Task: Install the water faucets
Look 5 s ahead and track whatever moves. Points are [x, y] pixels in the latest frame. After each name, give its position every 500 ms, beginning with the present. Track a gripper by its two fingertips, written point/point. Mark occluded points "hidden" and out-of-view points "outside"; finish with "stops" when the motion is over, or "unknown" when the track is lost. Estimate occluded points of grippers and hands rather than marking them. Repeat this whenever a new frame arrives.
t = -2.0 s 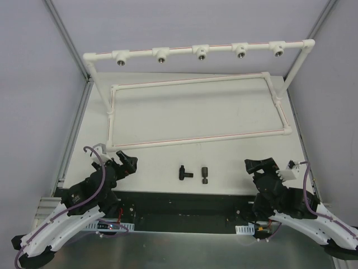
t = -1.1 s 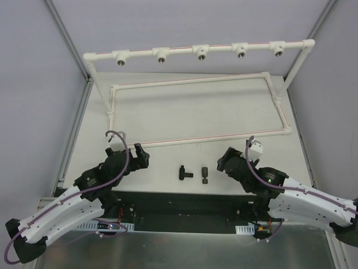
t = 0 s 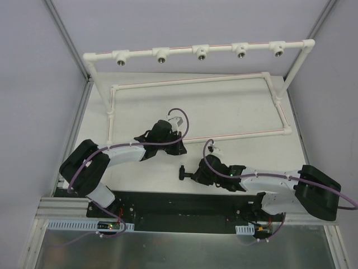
robot's left gripper: [186, 151]/[187, 151] [185, 161]/[186, 161] [179, 167]/[179, 167] [173, 172]/[174, 172] [171, 171]/[171, 171] [164, 171]/[168, 171] [161, 170]/[166, 170] [159, 170]/[165, 171] [159, 170]/[164, 171] [158, 171]/[163, 171] [157, 169]/[167, 171]
robot's right gripper: [192, 178]/[193, 178] [191, 180]/[192, 180] [189, 176]/[189, 176] [186, 171]/[188, 172] [183, 173]/[193, 173] [184, 180]/[192, 176] [180, 172]/[189, 171] [178, 173]/[187, 172] [179, 171]/[186, 170] [181, 172]/[185, 172] [181, 169]/[183, 169]

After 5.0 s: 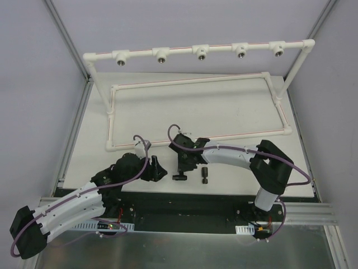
black T-shaped faucet valve: [180, 175] [176, 163] [177, 163] [177, 163] [178, 162] [180, 157] [183, 159] [184, 158] [182, 160] stops
robot's left gripper: [157, 169]/[167, 172] [164, 164]/[173, 166] [169, 160]/[176, 161] [173, 161]/[176, 161] [173, 161]/[176, 161] [176, 155]/[177, 156] [180, 156]/[180, 158] [180, 156]/[180, 158] [182, 156]/[182, 159] [184, 158]/[184, 160] [185, 160]/[186, 162]
robot's right gripper: [181, 170]/[183, 170] [176, 156]/[178, 156] [176, 157]/[179, 157] [176, 155]/[179, 156] [179, 149]/[191, 151] [188, 151]/[195, 151] [183, 151]/[186, 151] stops

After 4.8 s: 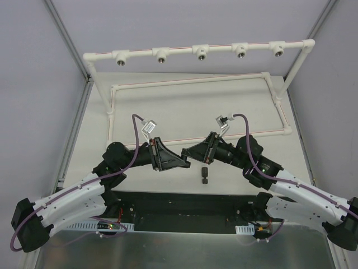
black T-shaped faucet valve: [183, 161] [183, 161] [183, 161] [181, 161] [175, 162] [173, 162] [172, 163] stops
metal cylindrical fitting with nut: [205, 175] [205, 175] [205, 175] [205, 175] [205, 175] [205, 175] [206, 174] [209, 172] [212, 169] [210, 169] [205, 162]
robot's left gripper: [185, 160]/[185, 161] [185, 161]/[186, 163] [185, 162]/[185, 164] [183, 162]/[184, 163] [175, 164]/[177, 165] [174, 165]/[176, 166] [173, 164]/[175, 165] stops
robot's right gripper: [182, 151]/[183, 151] [183, 152]/[184, 152] [183, 152]/[184, 152] [190, 149]/[196, 150] [205, 159]/[221, 161] [199, 168]/[212, 169] [203, 170]/[208, 170] [204, 170]/[209, 173] [216, 164]/[218, 170] [213, 161]/[218, 174] [211, 157]/[222, 169]

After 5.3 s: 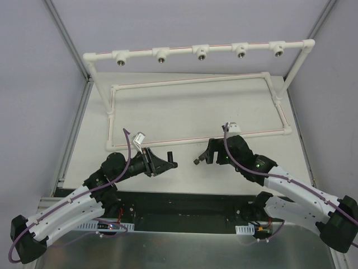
metal cylindrical fitting with nut: [201, 157] [195, 152] [191, 150] [190, 150] [192, 153] [192, 158] [189, 161] [185, 164] [183, 166] [179, 165] [174, 164]
robot's right gripper: [204, 154]/[221, 152] [199, 155]/[203, 139] [193, 153]/[193, 145] [190, 154]/[189, 147] [193, 162]/[192, 150] [190, 163]/[193, 154] [184, 164]/[189, 157] [181, 164]/[188, 157] [179, 164]/[184, 161] [171, 163]/[176, 160] [164, 164]/[171, 157]

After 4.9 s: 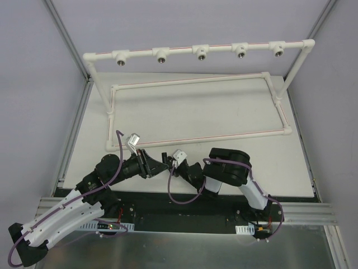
black T-shaped faucet valve: [164, 163] [164, 164] [164, 164] [161, 154] [162, 151] [173, 158] [174, 142] [180, 135] [182, 138] [183, 141] [183, 143]
metal cylindrical fitting with nut: [173, 164] [174, 164] [176, 165] [185, 163] [199, 160] [213, 156] [211, 151] [207, 149] [205, 150] stops
robot's left gripper: [165, 165]/[168, 166] [165, 165]/[168, 166] [165, 165]/[167, 166] [162, 158]/[165, 159] [162, 152]/[164, 153] [174, 161]/[175, 162] [176, 144]/[176, 145] [183, 138]/[182, 138] [185, 141]/[184, 141] [185, 143]/[183, 144] [186, 145]/[184, 146]
robot's right gripper: [165, 163]/[169, 158] [165, 167]/[173, 159] [168, 166]/[172, 161] [185, 168]/[191, 164] [196, 164]/[201, 160] [210, 159]/[214, 152] [207, 155]/[210, 147] [203, 152]/[207, 143] [202, 153]/[205, 144] [200, 155]/[203, 145] [200, 155]/[202, 145]

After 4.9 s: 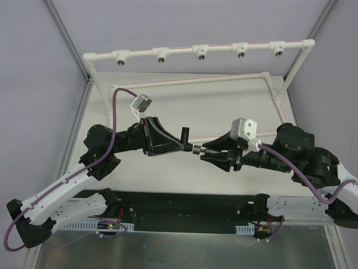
black T-shaped faucet valve: [183, 143] [180, 142] [176, 142] [170, 141] [175, 140] [177, 139] [179, 138] [179, 139] [179, 139] stops
metal cylindrical fitting with nut: [203, 151] [204, 146] [205, 142] [202, 135] [206, 138] [203, 139] [200, 140] [200, 141] [200, 142] stops
robot's left gripper: [186, 145]/[184, 145] [186, 146]/[184, 147] [185, 146]/[183, 147] [173, 142]/[171, 144] [178, 142]/[177, 143] [181, 140]/[180, 141] [182, 140]/[180, 142] [182, 141]/[180, 142] [182, 141]/[181, 142] stops
robot's right gripper: [200, 155]/[202, 145] [199, 154]/[201, 145] [201, 150]/[203, 140] [197, 137]/[200, 128] [202, 142]/[204, 132] [199, 145]/[200, 136] [197, 144]/[198, 135] [197, 145]/[198, 136] [197, 147]/[197, 138] stops

